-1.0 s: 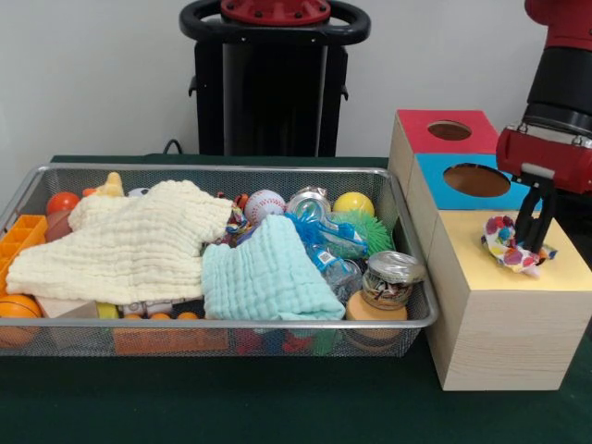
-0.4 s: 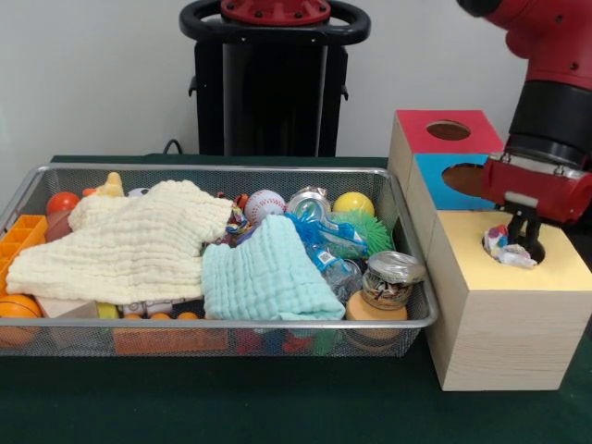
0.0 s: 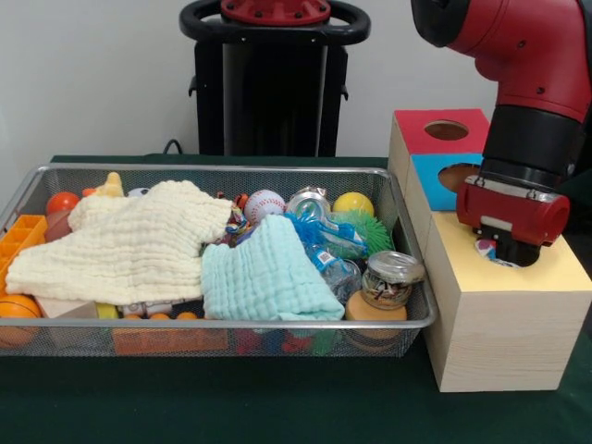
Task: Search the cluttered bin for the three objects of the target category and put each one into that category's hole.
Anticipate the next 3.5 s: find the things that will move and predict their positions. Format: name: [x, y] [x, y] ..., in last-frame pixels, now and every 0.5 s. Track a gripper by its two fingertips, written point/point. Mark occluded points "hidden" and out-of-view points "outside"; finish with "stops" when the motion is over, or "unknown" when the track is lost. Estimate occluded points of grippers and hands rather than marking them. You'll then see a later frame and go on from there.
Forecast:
gripper: [480, 295]/[480, 295] [484, 297]/[474, 294] [486, 298]/[473, 293] [487, 295]/[473, 289] [492, 288]/[472, 279] [498, 271]/[478, 261] [516, 232]/[489, 219] [527, 186]/[491, 173]

